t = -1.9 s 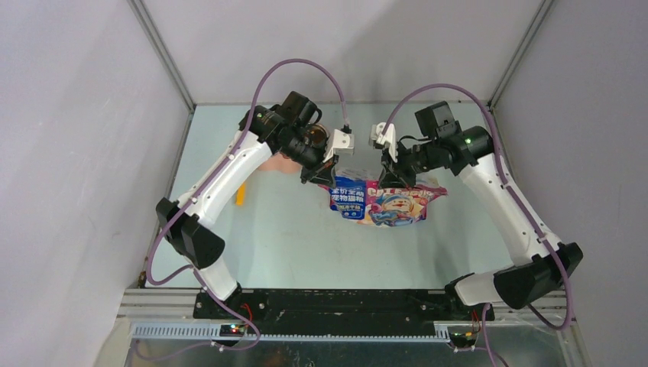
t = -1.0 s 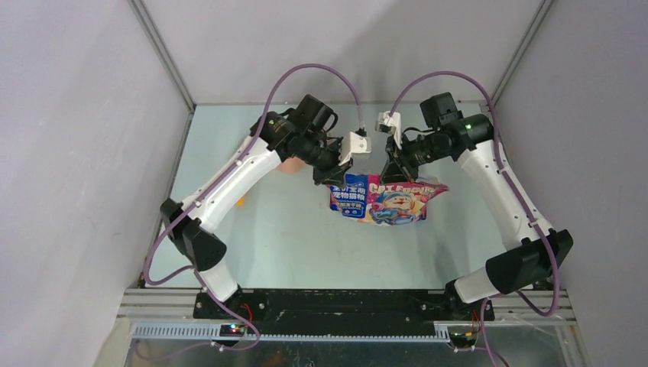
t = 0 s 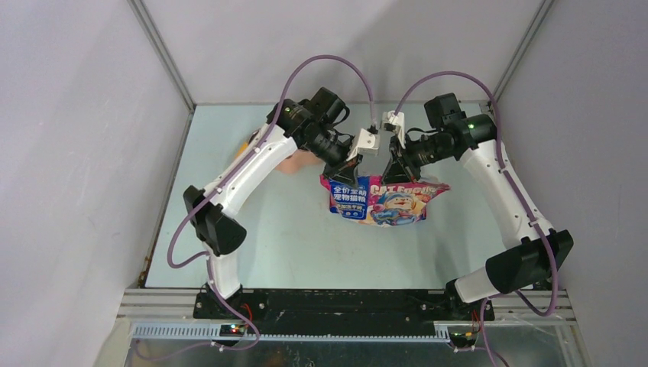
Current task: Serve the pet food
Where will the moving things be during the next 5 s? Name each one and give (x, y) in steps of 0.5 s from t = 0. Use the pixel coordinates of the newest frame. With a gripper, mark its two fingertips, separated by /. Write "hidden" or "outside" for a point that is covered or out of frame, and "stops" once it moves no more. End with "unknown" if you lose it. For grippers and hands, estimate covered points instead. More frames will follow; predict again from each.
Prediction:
robot's left gripper: (358, 188)/(358, 188) (360, 185)/(360, 185) (357, 189)/(357, 189) (356, 184)/(356, 184) (353, 184)/(353, 184) (365, 180)/(362, 199) (374, 186)/(374, 191) (372, 194)/(372, 194) (366, 195)/(366, 195) (369, 188)/(369, 188) (363, 181)/(363, 181)
robot's right gripper: (381, 182)/(381, 182) (384, 172)/(384, 172) (382, 179)/(390, 165) (388, 177)/(390, 173) (408, 178)/(415, 168) (418, 203)/(425, 178) (404, 198)/(407, 173) (390, 195)/(389, 183) (384, 199)/(384, 199) (393, 194)/(393, 192) (398, 190)/(398, 190)

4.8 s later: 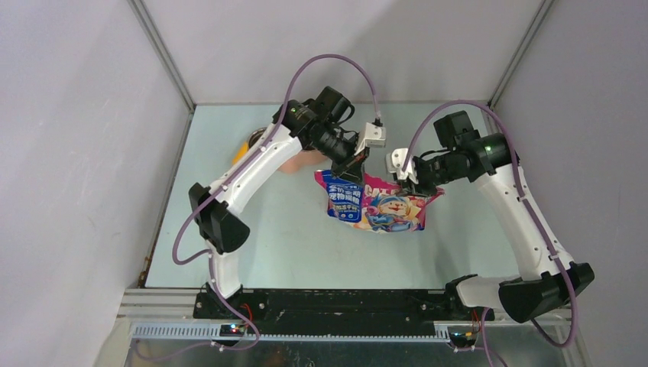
robot's left gripper: (364, 184)/(364, 184) (362, 177)/(362, 177) (358, 173)/(358, 173) (353, 169)/(353, 169) (353, 169)/(353, 169) (352, 170)/(352, 170) (352, 174)/(352, 174) stops
robot's right gripper: (397, 195)/(396, 190) (404, 191)/(403, 185) (417, 192)/(418, 183) (428, 194)/(429, 186) (411, 191)/(414, 178) (407, 189)/(407, 186) (397, 187)/(397, 187) (388, 184)/(388, 184) (383, 184)/(383, 184) (378, 181)/(381, 173) (371, 179)/(372, 177)

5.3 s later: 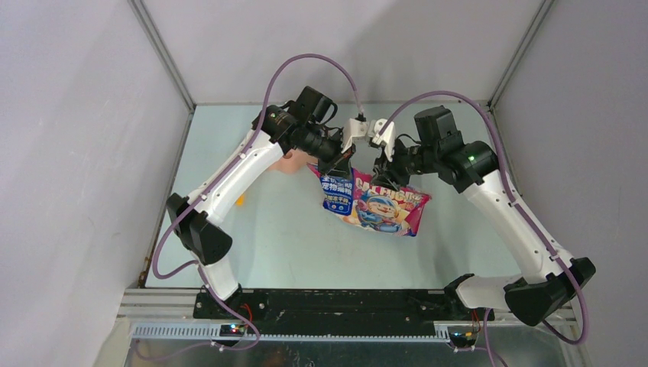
robot's left gripper: (353, 178)/(353, 178) (351, 183)/(351, 183) (354, 184)/(354, 185) (338, 175)/(336, 194) (334, 184)/(334, 184) stops
robot's right gripper: (370, 183)/(372, 172) (374, 178)/(374, 178) (385, 179)/(385, 179) (384, 184)/(385, 172) (369, 189)/(370, 176) (366, 187)/(366, 187) (356, 187)/(356, 187) (349, 189)/(349, 185) (347, 187)/(347, 187) (372, 194)/(373, 185) (399, 189)/(401, 180)

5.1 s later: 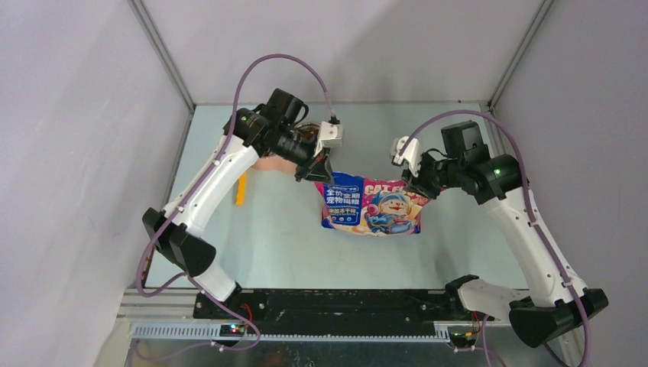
robot's left gripper: (334, 182)/(334, 182) (334, 182)/(334, 182) (334, 181)/(334, 181) (334, 180)/(334, 180) (353, 172)/(352, 189) (365, 174)/(365, 174) (374, 173)/(375, 178) (365, 164)/(367, 175) (344, 180)/(344, 180) (328, 172)/(329, 185) (327, 175)/(327, 175)
robot's right gripper: (405, 187)/(407, 183) (418, 187)/(421, 179) (429, 184)/(432, 177) (434, 179)/(434, 179) (432, 178)/(432, 178) (430, 176)/(430, 176) (428, 176)/(428, 176) (429, 171)/(429, 171) stops

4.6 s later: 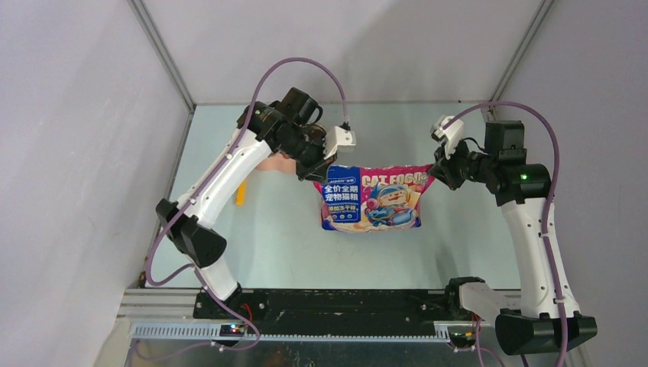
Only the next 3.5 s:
cat food bag: (372, 197) (373, 189) (384, 179) (387, 182) (390, 188) stops
robot's left gripper: (327, 183)/(327, 183) (330, 165)/(330, 165) (343, 152)/(343, 152) (344, 139)/(348, 152) (290, 121)/(306, 147) (218, 154)/(250, 172) (205, 184)/(240, 198) (176, 204)/(215, 205)
robot's right gripper: (428, 170)/(428, 170) (432, 163)/(432, 163) (443, 151)/(443, 151) (446, 150)/(460, 141) (450, 146)/(482, 128) (475, 155)/(518, 142) (465, 186)/(506, 175) (455, 222)/(498, 213)

